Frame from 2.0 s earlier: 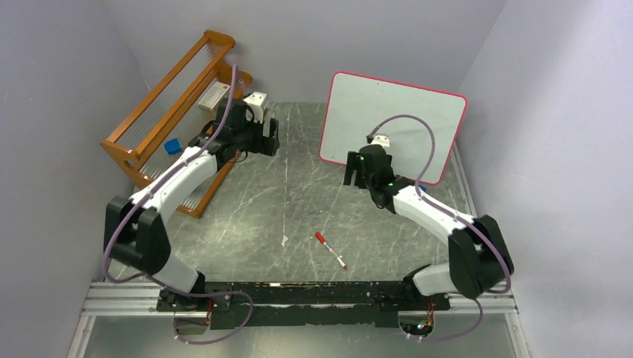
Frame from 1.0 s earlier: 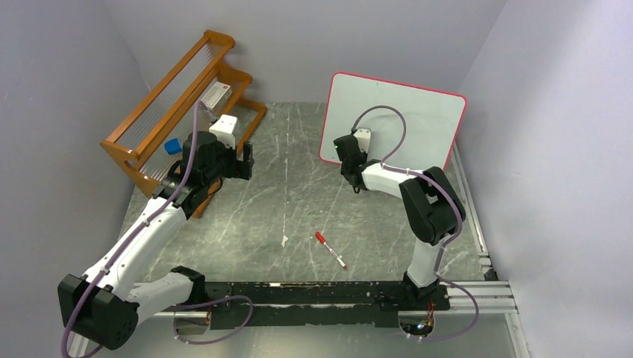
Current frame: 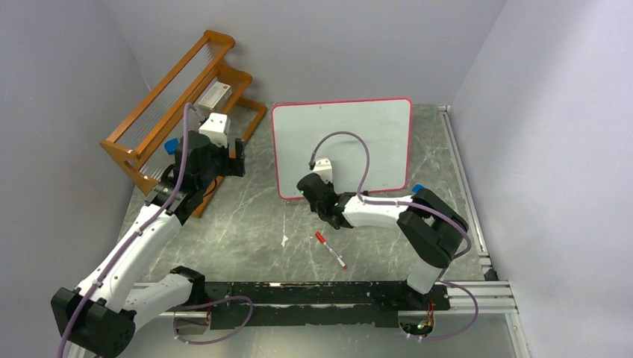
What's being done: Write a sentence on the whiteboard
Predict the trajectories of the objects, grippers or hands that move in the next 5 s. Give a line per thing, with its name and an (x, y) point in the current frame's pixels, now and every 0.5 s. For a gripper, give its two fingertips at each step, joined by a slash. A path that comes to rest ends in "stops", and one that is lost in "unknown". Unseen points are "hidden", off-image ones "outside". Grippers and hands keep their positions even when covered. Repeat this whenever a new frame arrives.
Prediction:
red-framed whiteboard: (342, 147) (328, 159) (323, 164) stops
white marker pen: (331, 251) (331, 251) (331, 251) (331, 251) (331, 251) (331, 251) (329, 250) (320, 232) (302, 214) (296, 210) (295, 208)
red marker cap: (320, 237) (320, 237) hidden (320, 237) hidden hidden (316, 234) (308, 215) (291, 199) (284, 195) (283, 193)
robot's left gripper: (213, 149)/(244, 154) (204, 147)/(236, 151) (203, 148)/(235, 151) (202, 151)/(235, 155) (215, 164)/(244, 174) (223, 170)/(250, 183) (234, 172)/(259, 185) (253, 182)/(273, 190) (269, 183)/(283, 189) (280, 185)/(287, 189) (284, 187)/(287, 189)
robot's right gripper: (317, 197)/(317, 197) (309, 215)/(310, 215) (306, 219)/(307, 219) (299, 217)/(313, 211) (320, 239)/(336, 231) (329, 254)/(338, 249) (330, 252)/(330, 252) (323, 232)/(323, 232) (301, 211)/(301, 211) (293, 208)/(294, 208) (291, 205)/(292, 205)

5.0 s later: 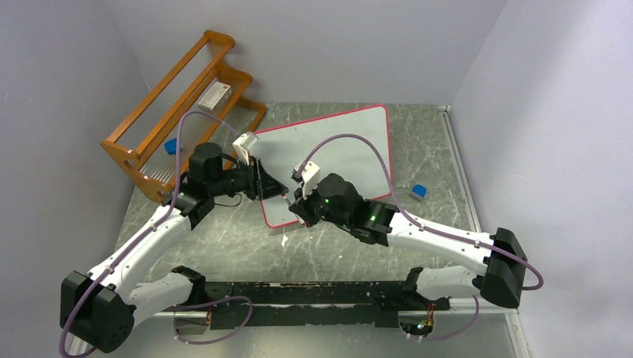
white marker pen: (295, 208) (295, 206) (300, 193) (304, 184) (302, 181) (302, 180) (302, 180) (303, 180) (305, 183) (325, 175) (349, 168)
red marker cap: (283, 193) (282, 190) (277, 180) (275, 173) (274, 172) (274, 171) (274, 170) (275, 171) (262, 153) (271, 166) (290, 195)
robot's left gripper: (284, 187)/(287, 189) (283, 186)/(285, 186) (278, 174)/(279, 174) (275, 166)/(275, 165) (275, 164)/(275, 163) (275, 164)/(275, 164) (275, 164)/(275, 163) (275, 163)/(274, 162) (261, 146)/(260, 146) (268, 156)/(269, 156) (301, 207)/(302, 208)
robot's right gripper: (291, 205)/(292, 205) (289, 205)/(293, 201) (301, 190)/(313, 181) (300, 184)/(308, 176) (298, 185)/(303, 178) (297, 181)/(299, 177) (297, 179)/(298, 178) (300, 180)/(300, 179) (310, 185)/(311, 184) (332, 176)/(334, 174) (352, 170)/(354, 169)

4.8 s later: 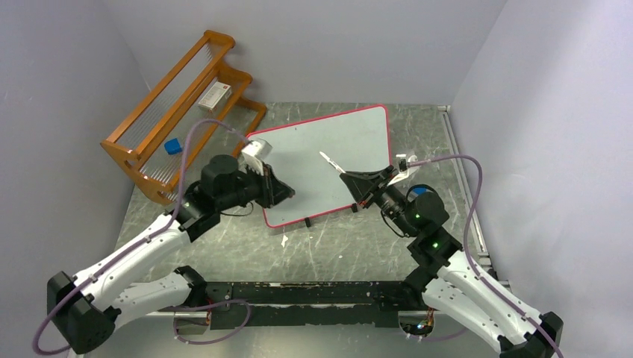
white marker pen: (339, 170) (370, 163) (382, 163) (384, 163) (384, 162) (381, 162) (372, 163) (362, 165) (351, 168) (341, 169) (334, 168)
red marker cap: (290, 195) hidden hidden hidden hidden (305, 256) stops
robot's left gripper: (292, 189)/(294, 190) (310, 233)/(312, 235) (306, 248)/(308, 250) (302, 252)/(305, 256) (304, 239)/(314, 253) (293, 185)/(316, 204) (253, 149)/(278, 160) (237, 140)/(251, 144) (252, 147)/(256, 148) (257, 155)/(258, 155) (257, 157)/(258, 158)
robot's right gripper: (343, 173)/(345, 172) (371, 166)/(373, 165) (384, 165)/(386, 165) (384, 165)/(386, 165) (384, 165)/(387, 164) (382, 163)/(385, 163) (373, 164)/(375, 164) (362, 167)/(364, 166) (352, 170)/(354, 169) (342, 171)/(344, 170) (337, 169)/(339, 167)

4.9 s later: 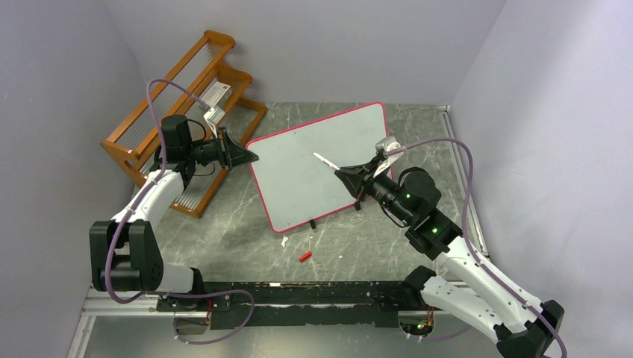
white marker pen: (335, 168) (326, 165) (301, 170) (282, 173) (275, 169) (271, 167) stops
robot's right gripper: (337, 170)/(339, 168) (325, 166)/(327, 164) (295, 175)/(297, 174) (283, 179)/(285, 177) (274, 176)/(276, 175) (268, 175)/(271, 173) (269, 173)/(271, 171) (270, 173)/(272, 171) (270, 173)/(272, 171) (270, 175)/(272, 174) (272, 180)/(275, 179)

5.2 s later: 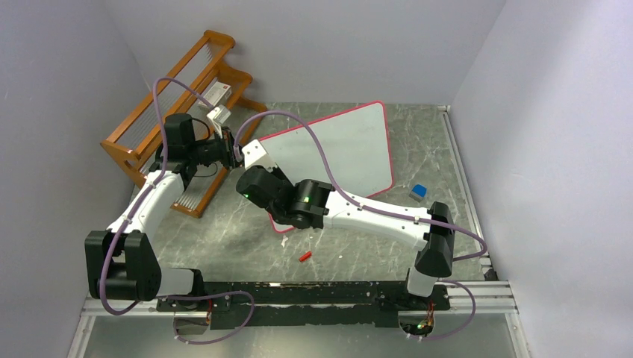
white marker pen: (271, 166) (272, 170) (276, 167) (278, 163) (279, 162) (278, 164) (277, 165) (278, 167) (279, 168) (281, 169) (285, 169)

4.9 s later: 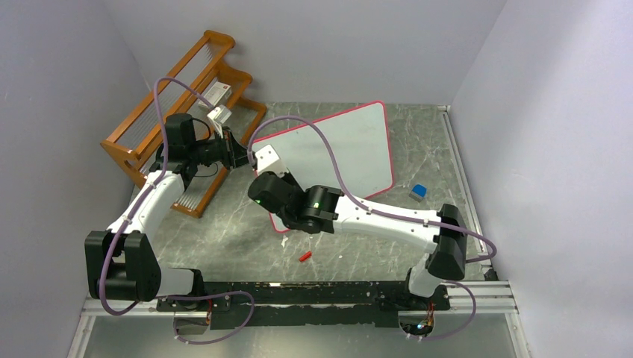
white marker pen: (285, 169) (289, 166) (292, 165) (294, 164) (295, 163) (293, 163) (292, 164) (292, 165) (294, 166) (297, 165) (301, 163)

